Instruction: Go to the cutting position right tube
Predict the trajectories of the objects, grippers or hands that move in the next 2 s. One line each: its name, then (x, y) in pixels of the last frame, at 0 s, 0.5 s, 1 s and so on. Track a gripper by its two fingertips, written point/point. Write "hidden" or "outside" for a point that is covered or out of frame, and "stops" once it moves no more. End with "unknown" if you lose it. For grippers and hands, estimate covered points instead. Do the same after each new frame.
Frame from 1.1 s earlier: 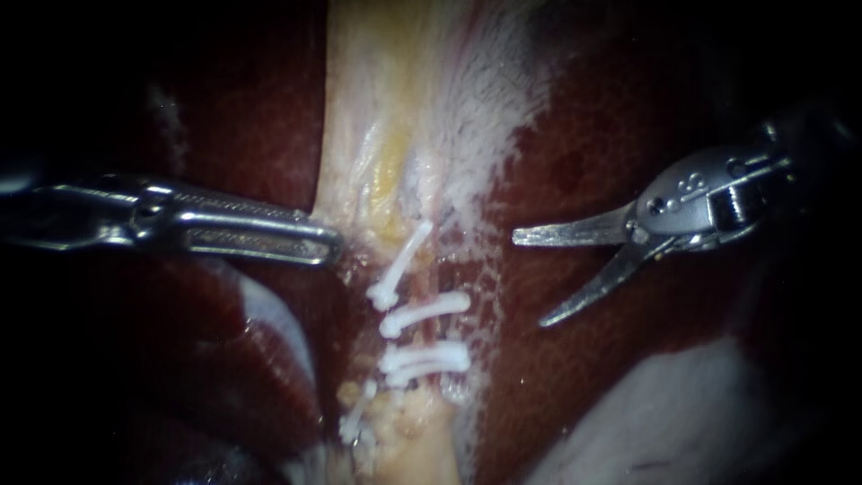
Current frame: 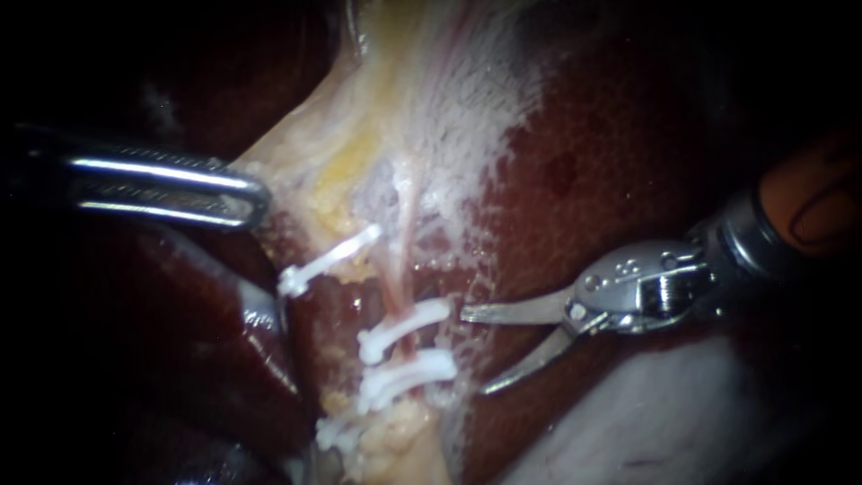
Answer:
right gripper: (462, 313)/(482, 391) (442, 318)/(460, 387) (421, 331)/(436, 382) (399, 356)/(407, 377) (385, 370)/(389, 375)

